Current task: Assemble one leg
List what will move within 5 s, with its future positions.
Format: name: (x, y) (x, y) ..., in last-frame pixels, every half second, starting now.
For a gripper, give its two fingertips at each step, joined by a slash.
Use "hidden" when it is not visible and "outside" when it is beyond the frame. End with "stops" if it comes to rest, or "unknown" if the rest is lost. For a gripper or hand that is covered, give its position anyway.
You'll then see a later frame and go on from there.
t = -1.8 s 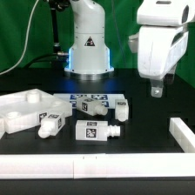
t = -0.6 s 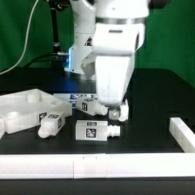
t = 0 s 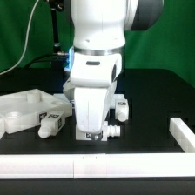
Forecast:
white table leg with threaded end: (97, 131) (97, 131) (97, 131) (112, 122) (136, 103) (143, 96) (147, 94) (155, 98) (164, 104) stops
gripper: (97, 138)/(102, 121) (98, 139)/(104, 122) (99, 136)/(103, 125) (109, 129)/(112, 122) (139, 104)/(143, 99) (142, 97)/(145, 93) (148, 96)/(152, 92) (166, 99)/(169, 95) (168, 106)/(171, 102) (164, 103)/(170, 96) (153, 93)/(164, 86)

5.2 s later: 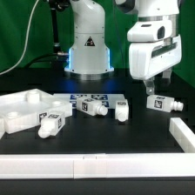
white table leg with threaded end: (122, 110) (122, 110) (122, 110) (122, 110) (122, 110) (126, 110) (128, 110) stops
gripper: (153, 93)/(164, 86) (131, 96)/(149, 89) (126, 97)/(145, 90) (119, 103)/(141, 97) (112, 110)/(134, 103) (118, 108)/(127, 105) (123, 107)/(123, 107) (124, 105)/(126, 104) (113, 100)/(137, 97) (114, 103)/(142, 101) (115, 109)/(141, 109)

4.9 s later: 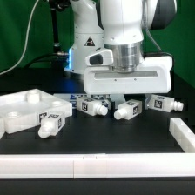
white table leg with threaded end: (129, 110) (127, 108) (125, 105) (123, 103) stops
gripper: (115, 109)/(141, 109) (119, 109)/(137, 109) (117, 104)/(128, 104) (118, 103)/(129, 103) (111, 101)/(133, 100) (89, 84)/(116, 82) (88, 86)/(114, 83) (58, 90)/(85, 85) (57, 89)/(84, 85) (23, 87)/(51, 81) (20, 88)/(48, 82)

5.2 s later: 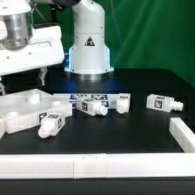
white square tabletop: (28, 110) (28, 110) (28, 110) (28, 110) (28, 110) (28, 110) (28, 110) (28, 110) (31, 110) (36, 104) (40, 89)
gripper: (12, 92)/(39, 85) (4, 90)/(32, 84) (2, 85)/(30, 83) outside/(27, 83) (1, 89)/(23, 89) (2, 88)/(19, 90) (0, 95)/(15, 100) (1, 96)/(16, 100) (7, 98)/(10, 99) (8, 98)/(9, 98) (5, 89)/(6, 89)

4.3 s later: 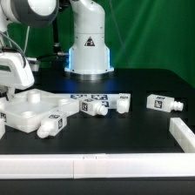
white square tabletop: (35, 110) (39, 95) (43, 80) (57, 81) (77, 93) (95, 98) (113, 104) (133, 122) (135, 128) (140, 136) (143, 138)
gripper: (8, 98)/(9, 98) (7, 96)/(8, 97) (6, 71)/(8, 71) (37, 83)/(39, 83) (42, 90)/(44, 90) (72, 97)/(74, 96) (72, 99)/(75, 99) (87, 118)/(90, 118) (88, 123)/(91, 123) (94, 130)/(96, 130) (94, 136)/(97, 136)

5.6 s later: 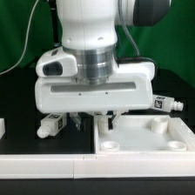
white table leg with threaded end: (52, 124) (52, 124) (52, 124) (52, 124) (52, 124) (52, 124) (51, 124) (49, 123) (48, 123) (51, 122) (54, 121)
gripper: (86, 128)/(106, 127) (88, 107)/(120, 107) (86, 108)/(119, 107) (43, 114)/(75, 114) (41, 115)/(73, 115) (35, 121)/(64, 124) (37, 122)/(62, 125) (44, 123)/(56, 124) (41, 122)/(52, 123) (43, 122)/(54, 124) (48, 121)/(60, 123)

